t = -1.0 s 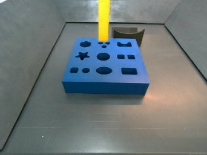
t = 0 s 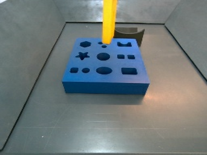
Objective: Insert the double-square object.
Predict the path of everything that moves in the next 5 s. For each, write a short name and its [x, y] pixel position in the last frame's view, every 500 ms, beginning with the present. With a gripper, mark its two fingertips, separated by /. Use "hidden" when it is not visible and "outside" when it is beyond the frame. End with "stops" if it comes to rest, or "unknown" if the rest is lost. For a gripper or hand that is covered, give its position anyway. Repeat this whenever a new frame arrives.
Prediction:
yellow double-square peg: [109, 14] [114, 14] [123, 18] [127, 18] [131, 21] [136, 24] [135, 27] [134, 30] [132, 33] [130, 39] [127, 45]
robot gripper: outside outside [129, 5]/[121, 3] [133, 5]/[127, 3] [136, 10]/[132, 6] [139, 14]/[137, 10] [138, 17]/[136, 14] [136, 22]/[135, 18] [135, 24]/[134, 20] [132, 31]/[131, 27] [129, 38]/[128, 33]

